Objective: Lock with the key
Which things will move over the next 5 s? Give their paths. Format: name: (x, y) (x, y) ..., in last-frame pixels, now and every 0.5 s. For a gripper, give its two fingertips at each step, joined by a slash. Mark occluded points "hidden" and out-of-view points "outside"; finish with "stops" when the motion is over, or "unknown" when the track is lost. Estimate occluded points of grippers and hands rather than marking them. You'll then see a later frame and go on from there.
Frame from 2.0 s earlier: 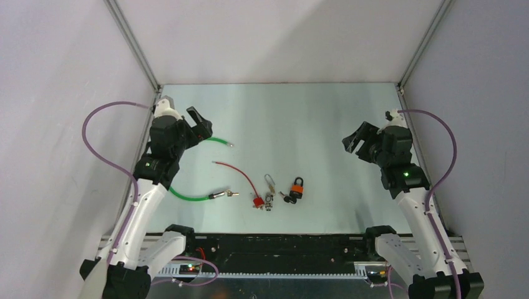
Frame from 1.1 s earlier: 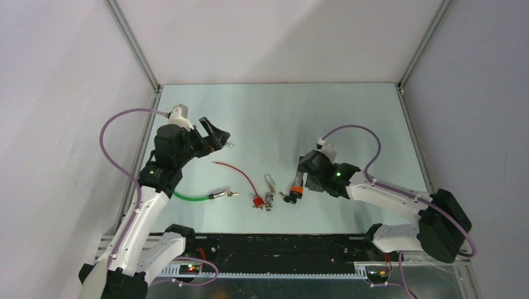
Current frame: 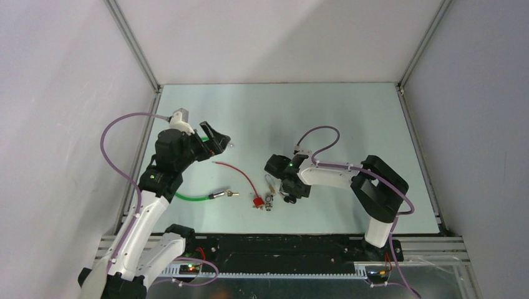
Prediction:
orange padlock: hidden hidden hidden (293, 145) (293, 146) (292, 148) (287, 153) (284, 162) (283, 175) stops
black-headed keys: (288, 198) (290, 189) hidden hidden hidden hidden (268, 171) hidden hidden hidden hidden
robot's left gripper: (210, 144)/(229, 138) (224, 149)/(243, 145) (254, 151)/(272, 157) (278, 150)/(294, 162) (282, 149)/(294, 154) (287, 151)/(289, 152) (279, 157)/(281, 159) (277, 163)/(278, 167) (276, 176)/(276, 179) stops
robot's right gripper: (290, 190)/(303, 193) (288, 171)/(299, 175) (294, 146)/(301, 153) (288, 147)/(293, 156) (286, 148)/(290, 158) (288, 143)/(298, 162) (307, 152)/(319, 154) (291, 173)/(296, 164) (292, 179)/(296, 164) (292, 178)/(292, 178) (289, 177)/(289, 177)

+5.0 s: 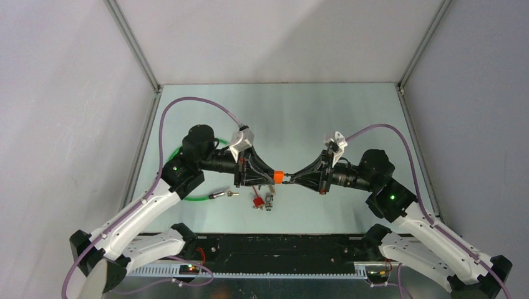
orange padlock: (281, 177) (280, 176) (279, 175) (282, 164) (286, 150) (288, 138) (288, 134) (289, 133) (291, 135) stops
robot's left gripper: (276, 178)/(276, 182) (276, 179)/(275, 182) (276, 177)/(276, 180) (278, 171)/(279, 174) (283, 153)/(284, 156) (284, 140)/(285, 141) (284, 135)/(284, 136) (278, 131)/(281, 134) (283, 138)/(284, 139) stops
robot's right gripper: (289, 177)/(289, 177) (289, 176)/(289, 176) (284, 175)/(284, 175) (284, 169)/(284, 168) (291, 163)/(301, 152) (288, 141)/(292, 137) (290, 133)/(290, 133) (294, 132)/(294, 132) (294, 137)/(294, 137) (288, 135)/(290, 136) (287, 134)/(288, 134)

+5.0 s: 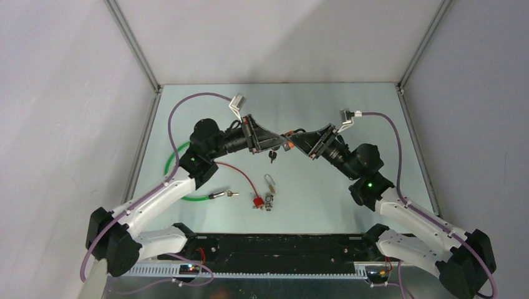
orange padlock: (292, 139) (294, 144) (294, 147) (295, 148) (301, 143) (307, 137) (297, 135) (289, 134) (290, 135) hidden hidden
black-headed keys: (274, 154) (277, 161) (276, 165) (279, 167) (278, 147) (278, 127) (275, 131) (272, 135) stops
robot's left gripper: (285, 140)/(286, 139) (284, 147)/(286, 149) (284, 155)/(285, 158) (286, 159)/(286, 159) (286, 153)/(286, 153) (281, 120)/(281, 120) (280, 119)/(280, 119) (272, 126)/(279, 123) (244, 117)/(264, 112) (222, 137)/(244, 132) (213, 140)/(234, 135)
robot's right gripper: (287, 134)/(288, 134) (289, 140)/(290, 139) (289, 143)/(289, 142) (293, 142)/(294, 141) (319, 123)/(321, 123) (304, 131)/(307, 133) (287, 123)/(289, 124) (284, 129)/(288, 133) (295, 123)/(311, 132) (270, 154)/(286, 152) (269, 180)/(274, 178)

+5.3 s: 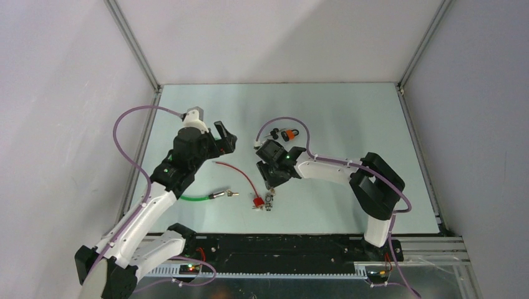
brass padlock with keychain: (269, 191) (269, 191) (267, 153) (258, 149) (254, 150) (253, 152) (251, 169) (253, 184) (254, 196) (258, 197) (258, 183)
robot's left gripper: (213, 142)/(234, 137) (217, 144)/(238, 140) (232, 148)/(249, 144) (250, 137)/(257, 134) (255, 137)/(257, 136) (257, 141)/(257, 141) (261, 161)/(261, 161) (265, 182)/(265, 182) (265, 193)/(265, 193) (265, 195)/(265, 195) (262, 176)/(263, 196)
robot's right gripper: (268, 187)/(274, 184) (270, 187)/(272, 187) (268, 152)/(269, 152) (258, 147)/(259, 147) (254, 148)/(255, 148) (256, 152)/(259, 151) (268, 151)/(269, 142) (263, 173)/(259, 159) (264, 183)/(259, 175) (258, 181)/(258, 180) (257, 173)/(257, 173)

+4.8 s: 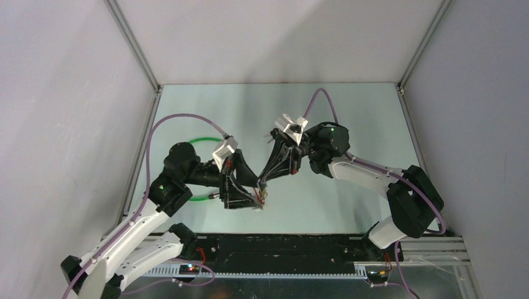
brass padlock with keychain: (261, 192) (254, 175) (252, 163) (253, 153) (254, 152) (258, 157) (264, 172) (268, 181) (266, 182) (264, 181) (261, 177)
robot's left gripper: (265, 185)/(262, 203) (251, 159)/(262, 175) (242, 146)/(254, 164) (249, 146)/(259, 159) (254, 150)/(256, 153) (258, 158)/(258, 158) (266, 175)/(266, 175) (270, 183)/(270, 183) (269, 184)/(269, 184) (265, 180)/(265, 180) (262, 177)/(262, 177)
robot's right gripper: (259, 179)/(259, 179) (255, 157)/(255, 157) (249, 145)/(249, 145) (256, 135)/(256, 135) (256, 135)/(256, 135) (260, 148)/(266, 139) (274, 170)/(279, 150) (278, 172)/(279, 164) (277, 172)/(277, 172) (272, 169)/(272, 169) (264, 167)/(264, 167)

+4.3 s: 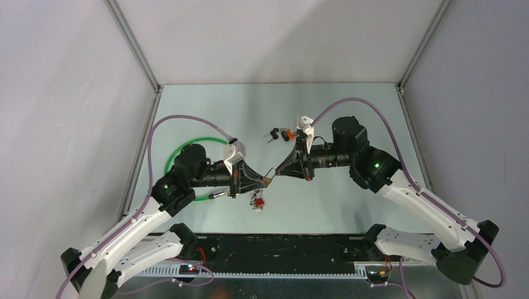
brass padlock with keychain: (265, 182) (262, 178) (259, 175) (259, 175) (265, 174) (267, 173) (267, 168) (265, 158) (266, 155) (268, 156) (270, 160)
robot's left gripper: (268, 183)/(268, 183) (264, 180)/(264, 180) (260, 175)/(260, 175) (259, 176)/(259, 176) (266, 173)/(266, 173) (269, 177)/(269, 177) (267, 168)/(271, 182) (268, 152)/(272, 172) (269, 147)/(270, 156) (270, 149)/(270, 152) (272, 155)/(272, 157)
robot's right gripper: (275, 172)/(275, 172) (268, 169)/(268, 169) (263, 165)/(263, 165) (262, 164)/(262, 164) (274, 171)/(277, 153) (272, 169)/(274, 154) (269, 164)/(269, 164) (269, 150)/(269, 150) (272, 143)/(272, 143) (272, 144)/(273, 144) (281, 150)/(284, 134)

